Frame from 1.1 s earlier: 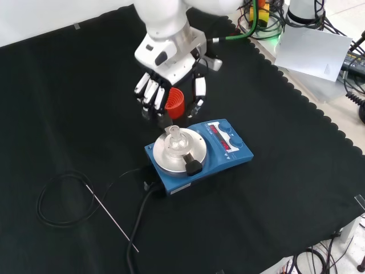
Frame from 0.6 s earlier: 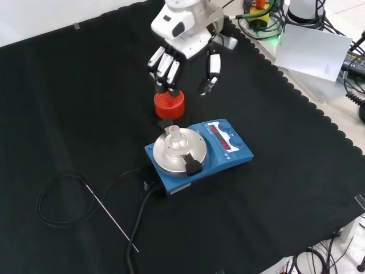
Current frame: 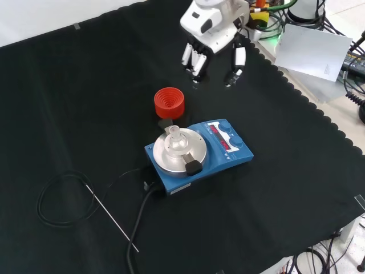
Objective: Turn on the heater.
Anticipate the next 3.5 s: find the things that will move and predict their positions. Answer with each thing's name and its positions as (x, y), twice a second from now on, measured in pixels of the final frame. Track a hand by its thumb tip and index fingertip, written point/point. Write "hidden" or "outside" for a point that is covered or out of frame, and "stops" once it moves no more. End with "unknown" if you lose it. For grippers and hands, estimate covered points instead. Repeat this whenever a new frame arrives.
white five-fingered robot hand: (228, 85)/(196, 87) (238, 92)/(214, 100) (246, 103)/(225, 117) (254, 111)/(233, 132) (256, 115)/(235, 138) (256, 116)/(235, 140) stops

